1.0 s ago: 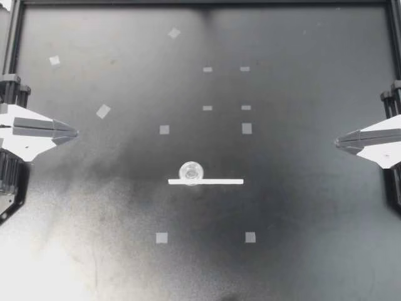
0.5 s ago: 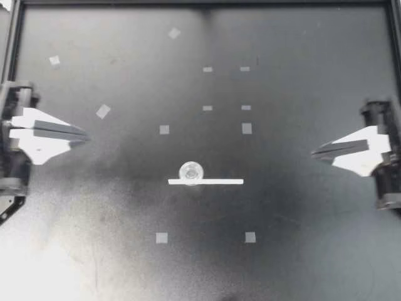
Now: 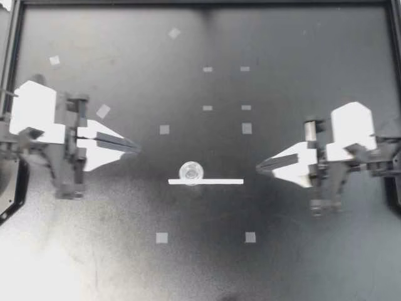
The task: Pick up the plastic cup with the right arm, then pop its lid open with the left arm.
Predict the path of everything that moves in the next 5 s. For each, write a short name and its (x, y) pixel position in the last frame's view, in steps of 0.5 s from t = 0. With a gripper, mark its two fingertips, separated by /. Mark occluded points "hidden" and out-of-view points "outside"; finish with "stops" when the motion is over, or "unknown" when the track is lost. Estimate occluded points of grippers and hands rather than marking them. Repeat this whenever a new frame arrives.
clear plastic cup: (191, 173) (191, 173) (191, 173) (193, 173) (195, 174) (195, 175) (195, 176) (207, 167) (207, 160) (206, 159) (214, 160)
clear plastic lid: (191, 173) (191, 173) (191, 173) (192, 173) (193, 174) (191, 175) (189, 176) (202, 166) (203, 158) (211, 159) (230, 161)
robot's left gripper: (128, 147)/(128, 147) (160, 161)/(160, 161) (172, 166)/(172, 166) (177, 168)/(177, 168) (177, 171)/(177, 171) (181, 171)/(181, 171) (181, 171)/(181, 171) (172, 153)/(172, 155) (152, 147)/(149, 151) (176, 163)/(174, 163) (182, 152)/(177, 157)
robot's right gripper: (266, 166)/(266, 164) (227, 194)/(230, 159) (210, 188)/(217, 154) (204, 189)/(211, 156) (200, 190)/(207, 157) (199, 192)/(204, 160) (198, 185)/(200, 169) (214, 177)/(216, 160) (216, 170)/(215, 149) (206, 171)/(205, 151) (211, 181)/(211, 163)

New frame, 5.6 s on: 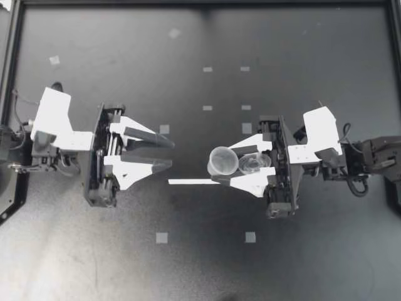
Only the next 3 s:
clear plastic cup: (222, 162) (216, 166) stops
clear plastic lid: (254, 164) (247, 166) (247, 167) (246, 167) stops
robot's left gripper: (164, 142)/(161, 166) (169, 146)/(167, 171) stops
robot's right gripper: (220, 177)/(219, 156) (215, 180)/(213, 161) stops

